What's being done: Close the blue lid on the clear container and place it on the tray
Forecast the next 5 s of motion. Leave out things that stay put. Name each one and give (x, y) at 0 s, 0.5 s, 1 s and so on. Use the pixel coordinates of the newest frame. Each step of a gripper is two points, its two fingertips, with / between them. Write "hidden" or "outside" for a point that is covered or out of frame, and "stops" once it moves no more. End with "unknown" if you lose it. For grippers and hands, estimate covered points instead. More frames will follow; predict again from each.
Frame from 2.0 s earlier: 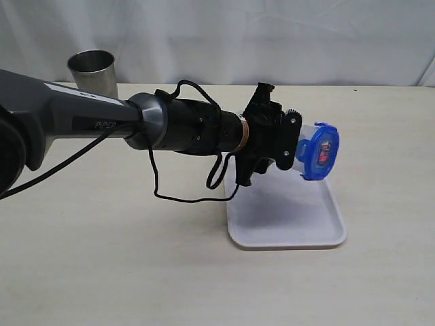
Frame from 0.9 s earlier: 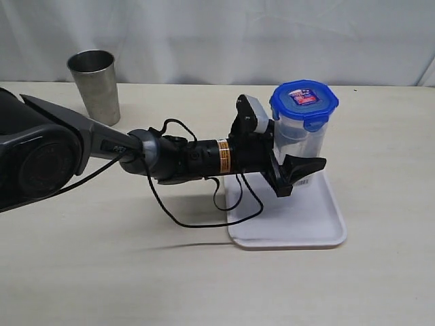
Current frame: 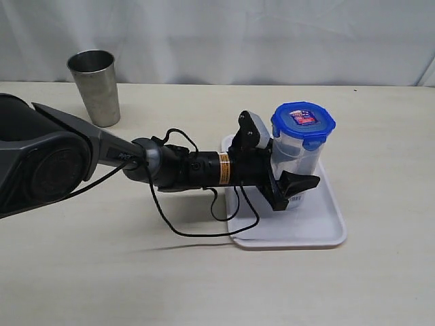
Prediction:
clear container with blue lid: (298, 156) (295, 155) (295, 153) (291, 147) (290, 146) (286, 144) stops
robot's left gripper: (305, 154)/(321, 181) (297, 153)/(318, 186) (296, 155)/(317, 188) (288, 157)/(307, 190) (283, 156)/(299, 190) (270, 159)/(283, 195) (263, 150)/(274, 185) (256, 141)/(266, 177) (252, 140)/(254, 147) (252, 102)/(252, 102) (134, 50)/(134, 50)

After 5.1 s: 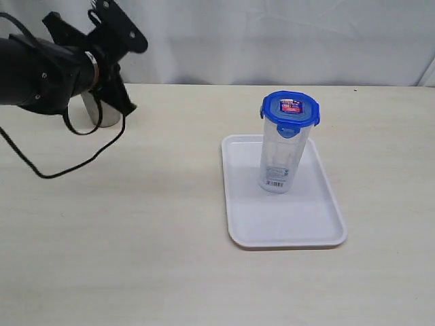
robot's left gripper: (111, 64)/(111, 64) (176, 98)/(176, 98) (92, 34)/(92, 34) outside outside outside outside outside outside outside outside

